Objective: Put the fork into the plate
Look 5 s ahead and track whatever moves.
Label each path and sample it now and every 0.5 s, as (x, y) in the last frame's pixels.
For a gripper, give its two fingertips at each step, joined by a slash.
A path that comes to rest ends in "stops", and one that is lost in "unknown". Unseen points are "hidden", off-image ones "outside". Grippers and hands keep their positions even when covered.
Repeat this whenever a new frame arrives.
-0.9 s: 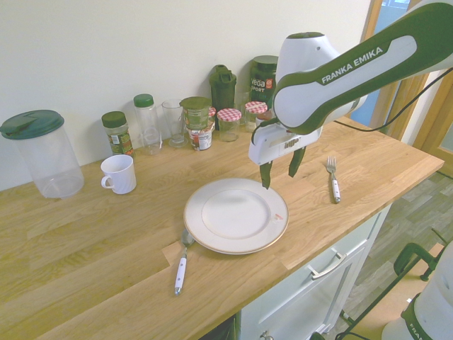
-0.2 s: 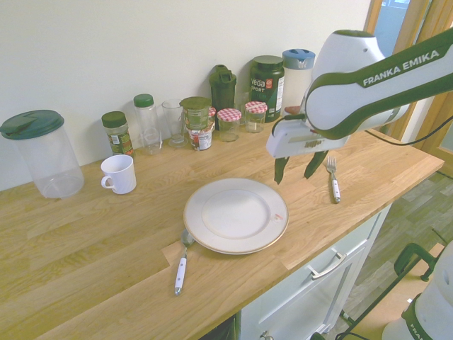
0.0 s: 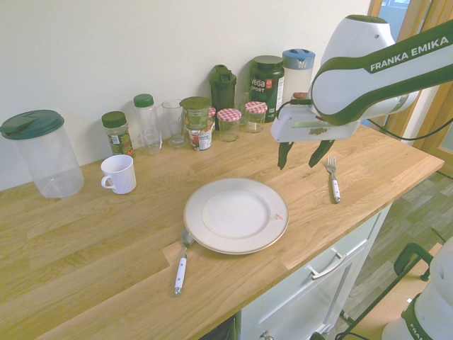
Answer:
fork with white handle: (334, 180) (334, 180) (334, 180) (334, 180) (334, 180) (334, 180) (332, 180) (330, 180) (335, 174) (330, 162) (305, 165)
robot gripper: (281, 169)/(311, 167) (295, 165)/(326, 168) (306, 176)/(336, 180) (310, 178)/(338, 184) (310, 178)/(338, 184) (315, 180)/(338, 184) (323, 184)/(336, 185) (327, 186)/(334, 186) (332, 180)/(339, 180) (328, 168)/(335, 168) (303, 172)/(311, 170)

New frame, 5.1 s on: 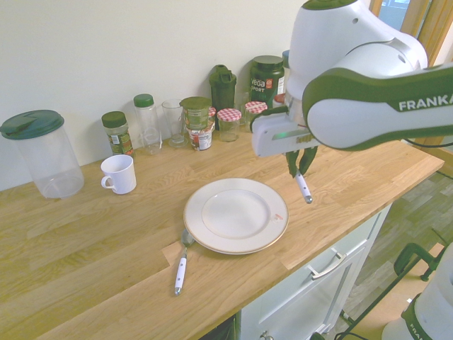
fork with white handle: (296, 170) (277, 194) (252, 198) (245, 194) (238, 195) (235, 200) (231, 200) (229, 202) stops
robot gripper: (294, 177)/(302, 175) (276, 201)/(283, 197) (256, 208)/(262, 201) (249, 202)/(254, 195) (242, 202)/(247, 195) (239, 206)/(243, 199) (234, 206)/(239, 199) (233, 208)/(237, 201) stops

